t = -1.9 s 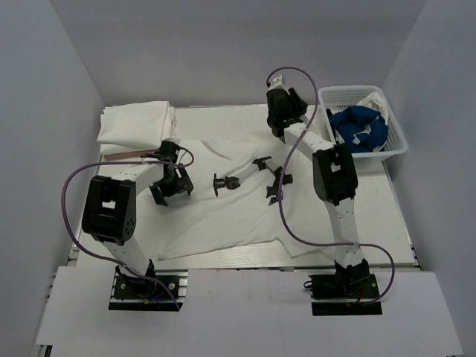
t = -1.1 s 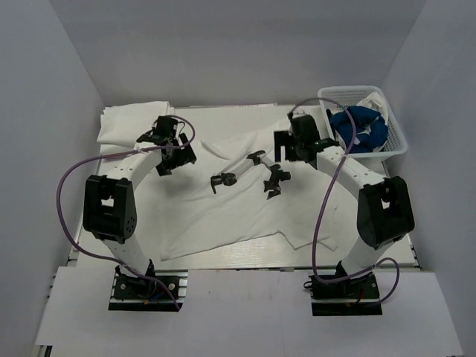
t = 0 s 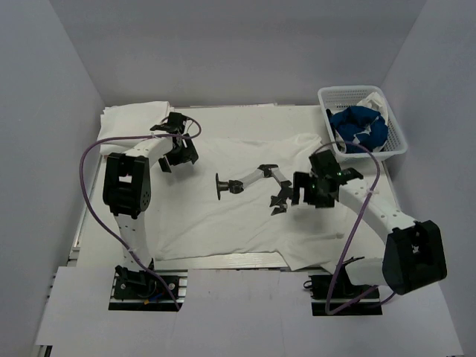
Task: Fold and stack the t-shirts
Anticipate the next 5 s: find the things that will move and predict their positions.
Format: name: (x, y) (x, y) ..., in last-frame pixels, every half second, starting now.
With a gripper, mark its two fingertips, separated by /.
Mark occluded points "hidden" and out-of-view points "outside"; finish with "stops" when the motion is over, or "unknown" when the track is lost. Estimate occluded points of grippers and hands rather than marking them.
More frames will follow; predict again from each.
white t-shirt with robot arm print: (250, 198) (249, 191) (249, 183) (251, 173) (251, 173) (251, 173) (251, 173) (251, 173) (251, 173) (250, 168) (250, 161)
robot's left gripper: (171, 171)/(192, 163) (173, 167)/(194, 160) (177, 152)/(197, 146) (182, 140)/(201, 134) (162, 166)/(185, 157) (151, 226)/(168, 210) (161, 216)/(161, 216) (161, 216)/(161, 216) (160, 216)/(160, 216) (159, 209)/(159, 209) (159, 183)/(159, 183)
robot's right gripper: (293, 204)/(315, 206) (286, 159)/(307, 161) (284, 144)/(304, 145) (280, 133)/(299, 133) (276, 153)/(299, 149) (301, 218)/(325, 222) (303, 228)/(326, 235) (301, 241)/(319, 246) (310, 243)/(310, 243) (318, 209)/(318, 209) (323, 174)/(323, 174)

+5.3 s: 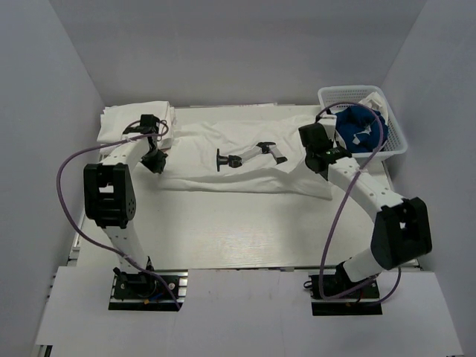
white t-shirt with robot arm print: (249, 157) (250, 155) (251, 155) (251, 155) (248, 167) (243, 180) (238, 191) (237, 193) (237, 193) (237, 193) (244, 198)
robot's left gripper: (160, 172)/(160, 172) (157, 166)/(171, 151) (150, 164)/(167, 148) (173, 174)/(190, 161) (168, 189)/(186, 176) (153, 234)/(174, 219) (154, 196)/(173, 181) (153, 190)/(173, 176) (153, 182)/(174, 169) (152, 184)/(172, 171) (151, 179)/(172, 167)
robot's right gripper: (321, 158)/(321, 158) (309, 142)/(321, 143) (291, 153)/(313, 156) (299, 170)/(321, 174) (300, 199)/(321, 206) (301, 225)/(322, 233) (294, 194)/(315, 200) (299, 203)/(320, 212) (307, 205)/(329, 215) (282, 188)/(301, 194) (299, 211)/(320, 218)

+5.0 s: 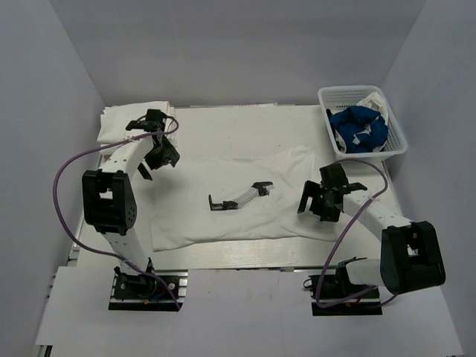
white t-shirt with robot arm print: (245, 198) (245, 198) (245, 198) (245, 198) (246, 196) (248, 193) (249, 193) (249, 191) (249, 198) (249, 206) (249, 207)
robot's left gripper: (151, 179)/(172, 166) (145, 175)/(163, 162) (159, 167)/(163, 163) (163, 163)/(163, 163) (164, 163)/(164, 163) (165, 163)/(165, 163) (163, 153)/(163, 153) (164, 160)/(164, 160) (160, 175)/(160, 175) (161, 196)/(161, 196) (144, 217)/(162, 198)
robot's right gripper: (299, 211)/(320, 218) (294, 142)/(315, 147) (287, 130)/(308, 134) (289, 141)/(309, 142) (289, 147)/(306, 147) (295, 146)/(295, 146) (301, 134)/(302, 134) (301, 143)/(303, 143) (311, 158)/(313, 158) (313, 182)/(322, 183) (308, 193)/(328, 197)

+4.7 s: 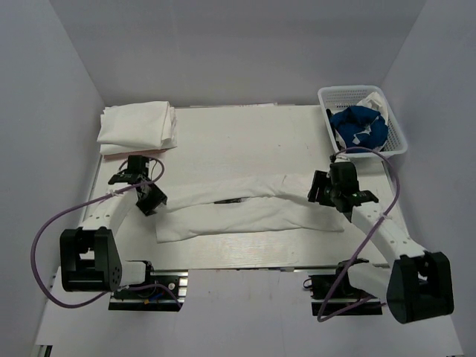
robot's left gripper: (155, 212)/(165, 203) (150, 201)/(167, 183) (163, 198)/(181, 183) (163, 199)/(181, 184) (160, 202)/(178, 187) (152, 220)/(172, 204) (159, 221)/(170, 210) (164, 215)/(164, 215) (163, 203)/(163, 203) (162, 202)/(162, 202) (158, 180)/(158, 180)
robot's right gripper: (309, 195)/(324, 197) (298, 178)/(317, 180) (271, 178)/(284, 178) (284, 197)/(284, 197) (280, 215)/(301, 214) (301, 194)/(324, 199) (304, 204)/(327, 212) (303, 205)/(325, 214) (305, 192)/(324, 203) (313, 201)/(313, 201) (327, 178)/(327, 178)

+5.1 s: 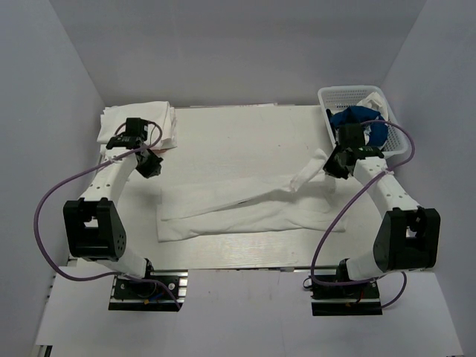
robot's left gripper: (158, 173)/(158, 173) (163, 208)/(163, 208) (163, 202)/(167, 198) (157, 208)/(176, 192) (154, 207)/(174, 192) (153, 208)/(173, 192) (155, 210)/(175, 196) (162, 233)/(182, 219) (160, 218)/(175, 208) (169, 210)/(169, 210) (170, 201)/(170, 201)
robot's right gripper: (328, 173)/(328, 173) (323, 199)/(341, 208) (305, 173)/(326, 179) (276, 199)/(293, 200) (287, 202)/(287, 202) (269, 205)/(279, 209) (287, 178)/(309, 181) (297, 181)/(319, 183) (301, 182)/(323, 185) (302, 182)/(324, 184) (299, 193)/(318, 193)

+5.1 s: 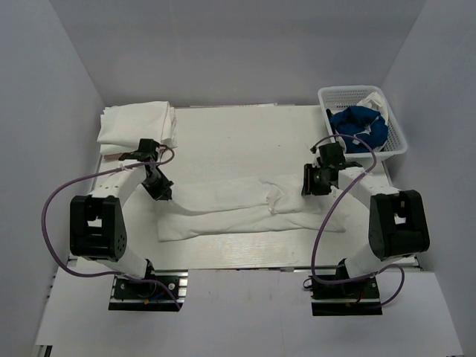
robot's left gripper: (170, 199)/(170, 199) (170, 171)/(170, 171) (168, 176)/(168, 176) (163, 209)/(163, 209) (143, 222)/(163, 208) (147, 201)/(168, 186) (148, 202)/(169, 187) (150, 202)/(170, 187) (151, 201)/(172, 186) (155, 201)/(175, 186) (173, 206)/(192, 193)
robot's right gripper: (302, 193)/(311, 193) (308, 146)/(308, 146) (317, 157)/(317, 157) (331, 197)/(331, 197) (321, 207)/(344, 216) (280, 185)/(295, 185) (286, 193)/(297, 192) (286, 194)/(286, 194) (286, 224)/(291, 224) (280, 205)/(302, 206) (288, 207)/(311, 211)

